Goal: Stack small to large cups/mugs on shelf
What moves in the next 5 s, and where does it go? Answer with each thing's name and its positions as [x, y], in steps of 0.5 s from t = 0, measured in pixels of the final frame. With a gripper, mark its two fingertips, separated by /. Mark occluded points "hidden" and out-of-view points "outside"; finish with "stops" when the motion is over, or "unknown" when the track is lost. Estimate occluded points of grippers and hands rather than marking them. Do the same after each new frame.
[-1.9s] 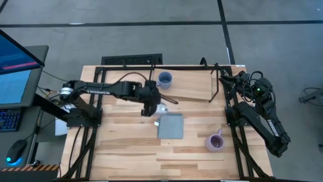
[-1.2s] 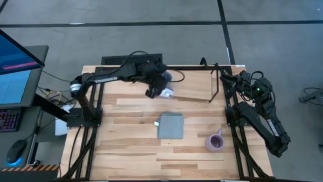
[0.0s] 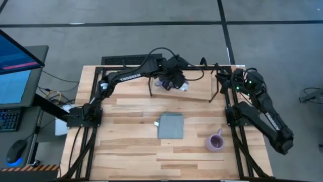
robot's left gripper: [182, 76]/[182, 76] [182, 77]/[182, 77] [185, 83]/[185, 83] [185, 84]/[185, 84] [185, 80]/[184, 81] stops
robot's right gripper: [215, 75]/[217, 73] [213, 75]/[215, 72] [211, 76]/[213, 74] [206, 84]/[207, 81] [200, 92]/[200, 88] [198, 93]/[199, 89] [198, 92]/[199, 86] [191, 94]/[192, 87] [184, 98]/[185, 90] [182, 97]/[184, 89] [182, 96]/[184, 92]

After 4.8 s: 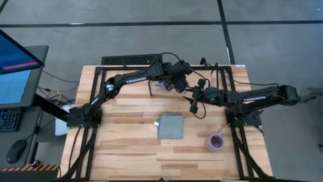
small purple mug: [182, 86] [181, 87] [181, 88] [181, 88] [181, 88] [179, 88] [178, 89] [176, 90] [170, 98] [167, 103] [167, 104]
robot's left gripper: [184, 78]/[184, 78] [185, 79]/[185, 79] [185, 80]/[185, 80] [185, 80]/[185, 80] [185, 80]/[184, 80] [182, 80]/[182, 81] [182, 81]/[182, 81] [179, 84]/[179, 84] [175, 95]/[175, 95] [174, 102]/[174, 102] [173, 101]/[173, 101]
robot's right gripper: [182, 96]/[184, 90] [183, 96]/[183, 93] [182, 97]/[183, 94] [183, 96]/[183, 95] [182, 96]/[183, 95] [181, 95]/[181, 95] [182, 92]/[182, 92] [189, 85]/[189, 84] [198, 78]/[198, 78] [198, 79]/[199, 79] [197, 81]/[197, 81]

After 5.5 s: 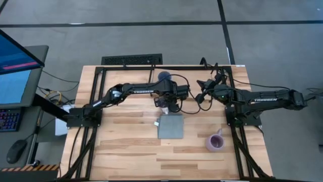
robot's left gripper: [171, 102]/[171, 102] [172, 102]/[172, 102] [173, 101]/[172, 102] [176, 98]/[171, 100] [174, 93]/[170, 97] [173, 82]/[170, 87] [164, 79]/[161, 85] [150, 74]/[150, 81] [139, 77]/[141, 83] [130, 81]/[133, 86] [128, 85]/[130, 90]
robot's right gripper: [197, 81]/[197, 81] [197, 81]/[197, 81] [197, 81]/[197, 81] [197, 81]/[197, 81] [196, 82]/[197, 81] [192, 92]/[192, 91] [192, 94]/[192, 93] [191, 93]/[191, 92] [191, 95]/[191, 95] [195, 92]/[195, 92] [185, 97]/[185, 96]

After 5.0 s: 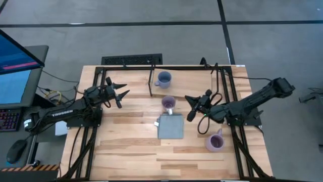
robot's right gripper: [185, 97]/[185, 96] [177, 103]/[178, 102] [172, 110]/[174, 107] [172, 111]/[174, 108] [172, 113]/[174, 111] [171, 114]/[174, 110] [170, 114]/[173, 109] [170, 115]/[175, 111] [163, 120]/[169, 115] [164, 119]/[170, 115] [163, 117]/[169, 113]

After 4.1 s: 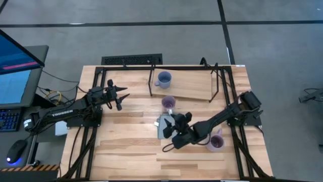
small purple mug: [169, 104] [169, 104] [169, 104] [169, 104] [169, 104] [169, 104] [168, 103] [168, 103] [168, 102] [170, 99] [178, 92]
robot's right gripper: [164, 119]/[171, 114] [164, 119]/[170, 115] [162, 117]/[169, 113] [164, 121]/[170, 117] [167, 116]/[174, 112] [167, 113]/[174, 110] [167, 112]/[174, 109] [169, 111]/[172, 110] [169, 110]/[171, 109] [170, 107]/[172, 106] [179, 100]/[181, 100]

